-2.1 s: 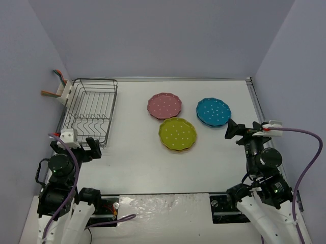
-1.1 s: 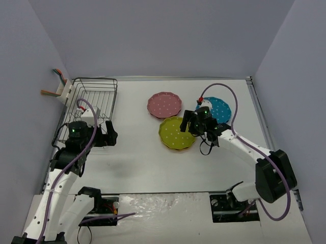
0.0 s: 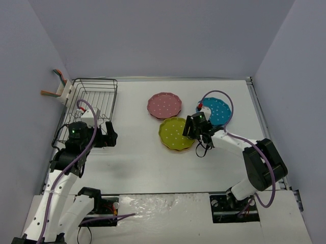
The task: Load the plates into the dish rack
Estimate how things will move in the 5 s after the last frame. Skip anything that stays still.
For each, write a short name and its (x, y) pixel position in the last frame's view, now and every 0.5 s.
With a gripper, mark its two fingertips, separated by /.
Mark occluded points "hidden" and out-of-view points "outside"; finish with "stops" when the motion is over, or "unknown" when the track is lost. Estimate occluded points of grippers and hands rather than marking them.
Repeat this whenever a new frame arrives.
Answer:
green dotted plate: (177, 134) (177, 134) (175, 134) (173, 134) (172, 135) (172, 134) (170, 134) (167, 133) (163, 134) (162, 134) (163, 132)
robot's left gripper: (96, 134)/(116, 134) (97, 134)/(116, 134) (100, 135)/(120, 135) (131, 131)/(149, 131) (143, 137)/(158, 133) (153, 131)/(160, 130) (154, 133)/(156, 132) (148, 128)/(150, 128) (144, 134)/(146, 133) (141, 136)/(154, 134) (148, 137)/(155, 135)
robot's right gripper: (185, 132)/(196, 134) (186, 133)/(195, 134) (192, 133)/(193, 133) (190, 133)/(192, 134) (190, 133)/(191, 133) (189, 133)/(190, 133) (189, 133)/(190, 133) (184, 131)/(185, 131) (179, 133)/(180, 133) stops

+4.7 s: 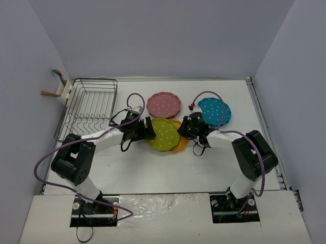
green dotted plate: (162, 134) (164, 130) (156, 133) (124, 117) (92, 112) (73, 107) (68, 109) (68, 113) (71, 117) stops
robot's left gripper: (143, 138)/(155, 135) (152, 130)/(155, 128) (145, 132)/(148, 131) (115, 113)/(119, 112) (79, 107)/(84, 108) (60, 101)/(65, 102) (53, 103)/(58, 103) (58, 108)/(62, 109) (61, 114)/(66, 114) (52, 108)/(66, 109) (53, 104)/(75, 100)
robot's right gripper: (178, 131)/(179, 131) (179, 131)/(180, 131) (173, 123)/(188, 123) (182, 107)/(199, 104) (179, 113)/(196, 110) (175, 119)/(190, 115) (172, 125)/(187, 121) (172, 128)/(186, 123) (172, 129)/(186, 124) (172, 130)/(187, 125) (177, 128)/(193, 128)

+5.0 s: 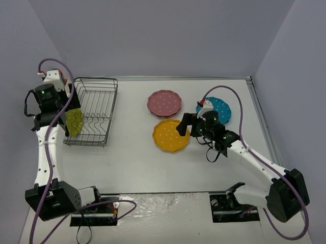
orange dotted plate: (171, 136) (171, 136) (169, 136) (168, 139) (167, 141) (167, 140) (167, 139) (167, 137) stops
robot's left gripper: (53, 104)/(75, 100) (113, 117)/(132, 116) (133, 131)/(151, 129) (140, 147)/(156, 141) (143, 149)/(158, 141) (148, 147)/(161, 138) (151, 146)/(163, 137) (153, 144)/(161, 137) (153, 144)/(156, 141) (153, 144)/(157, 139) (154, 143)/(156, 141)
robot's right gripper: (177, 128)/(193, 128) (180, 139)/(193, 140) (184, 136)/(189, 137) (184, 137)/(185, 138) (183, 141)/(185, 141) (184, 139)/(185, 140) (183, 139)/(184, 140) stops

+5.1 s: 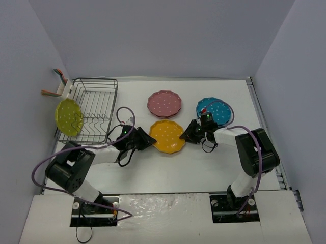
orange dotted plate: (167, 136) (167, 135) (167, 129) (159, 129) (135, 110) (103, 104) (75, 103) (75, 109) (78, 116) (75, 118) (74, 118)
robot's left gripper: (154, 142)/(156, 141) (153, 137)/(155, 137) (151, 129)/(154, 128) (144, 131)/(147, 131) (122, 109)/(126, 109) (78, 95)/(82, 95) (59, 92)/(64, 93) (57, 98)/(61, 100) (66, 109)/(70, 110) (56, 104)/(70, 107) (57, 99)/(81, 96)
robot's right gripper: (180, 138)/(183, 140) (172, 132)/(184, 138) (175, 123)/(187, 126) (178, 120)/(193, 121) (184, 114)/(199, 114) (182, 119)/(197, 119) (177, 130)/(191, 127) (177, 131)/(191, 128) (176, 133)/(190, 130) (177, 132)/(192, 130) (177, 119)/(193, 121)

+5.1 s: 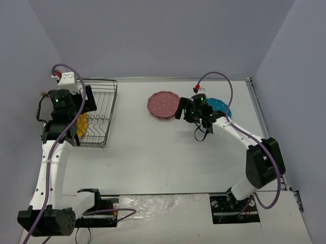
pink dotted plate: (165, 104) (164, 104) (164, 104) (165, 106) (167, 108) (168, 110) (168, 111) (168, 111) (168, 112) (166, 111) (162, 103)
pink dotted plate: (165, 106) (164, 106) (164, 106) (165, 107) (165, 108) (165, 111) stops
robot's left gripper: (69, 102)/(92, 98) (89, 122)/(110, 121) (90, 120)/(110, 120) (90, 120)/(110, 120) (90, 120)/(110, 120) (90, 121)/(111, 120) (90, 121)/(111, 120) (91, 121)/(111, 120) (96, 121)/(116, 120) (116, 114)/(133, 112) (131, 115)/(146, 110)
robot's right gripper: (176, 114)/(191, 117) (176, 105)/(186, 108) (178, 109)/(181, 110) (180, 108)/(182, 109) (184, 112)/(185, 113) (183, 114)/(188, 116) (179, 115)/(187, 119) (179, 116)/(184, 119) (181, 114)/(183, 116) (180, 111)/(182, 112) (176, 103)/(178, 105)

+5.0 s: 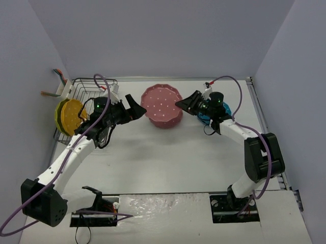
pink dotted plate: (161, 103) (161, 105) (161, 106) (154, 118) (117, 114) (79, 107) (78, 110) (82, 118) stops
robot's left gripper: (131, 115)/(146, 110) (142, 114)/(154, 107) (148, 109)/(150, 107) (140, 117)/(143, 116) (98, 100)/(103, 101) (68, 101)/(73, 103) (67, 102)/(72, 103) (73, 111)/(78, 112) (68, 106)/(77, 107) (60, 99)/(81, 97) (81, 114)/(101, 110)
robot's right gripper: (176, 103)/(178, 105) (175, 104)/(176, 105) (176, 106)/(177, 107) (174, 102)/(181, 107) (180, 106)/(192, 107) (181, 115)/(193, 116) (180, 117)/(192, 117) (180, 119)/(192, 120) (180, 122)/(192, 123) (177, 118)/(192, 120) (173, 116)/(187, 119)

